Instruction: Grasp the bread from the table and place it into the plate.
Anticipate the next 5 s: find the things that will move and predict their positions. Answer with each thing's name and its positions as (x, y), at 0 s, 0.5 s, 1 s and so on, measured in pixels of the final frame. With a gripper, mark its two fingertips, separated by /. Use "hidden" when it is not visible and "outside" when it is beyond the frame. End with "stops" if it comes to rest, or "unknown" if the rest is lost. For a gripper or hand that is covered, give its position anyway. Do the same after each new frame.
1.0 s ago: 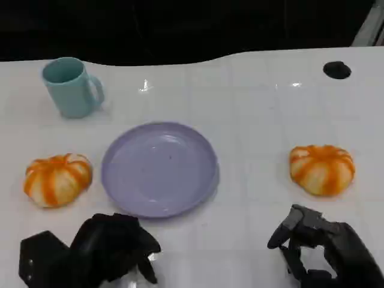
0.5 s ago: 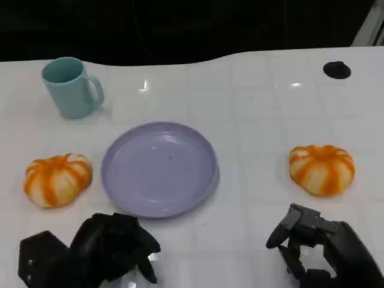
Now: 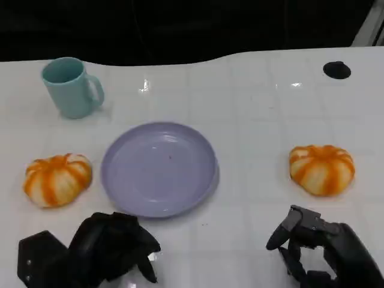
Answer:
orange striped bread: (322, 170) (322, 170) (322, 170) (322, 170) (322, 170) (322, 170) (322, 168) (321, 164) (321, 169) (308, 157) (258, 152)
left gripper: (155, 282)/(160, 250) (156, 282)/(160, 249) (156, 282)/(160, 249) (157, 283)/(161, 250) (156, 284)/(160, 251) (156, 285)/(160, 252) (157, 287)/(160, 255) (157, 287)/(160, 255) (157, 287)/(160, 255) (160, 287)/(163, 256) (159, 287)/(163, 257)
right gripper: (279, 247)/(267, 248) (282, 233)/(269, 217) (291, 222)/(282, 171) (304, 214)/(298, 147) (311, 207)/(300, 140) (311, 203)/(297, 140) (315, 199)/(302, 141) (316, 191)/(304, 148) (314, 194)/(305, 163) (302, 184)/(293, 154) (256, 179)/(244, 150)

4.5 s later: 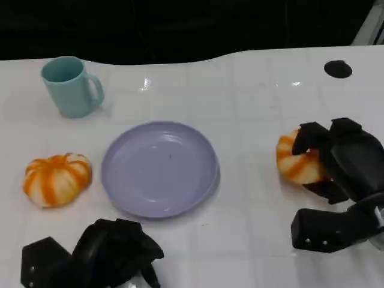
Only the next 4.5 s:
orange striped bread: (308, 157) (258, 152) (209, 148) (173, 148) (163, 172) (166, 182) stops
left gripper: (160, 287)/(163, 256) (159, 287)/(163, 257) (158, 287)/(162, 258) (158, 287)/(162, 260) (160, 287)/(165, 263) (162, 287)/(168, 265) (163, 287)/(169, 264) (164, 287)/(170, 263) (165, 287)/(171, 261) (163, 287)/(167, 259)
right gripper: (302, 184)/(293, 154) (256, 179)/(244, 150) (210, 175)/(196, 146) (178, 176)/(159, 145) (170, 184)/(145, 137) (171, 197)/(146, 139) (202, 208)/(180, 165) (240, 218)/(221, 195) (278, 228)/(262, 226) (289, 237)/(275, 238)

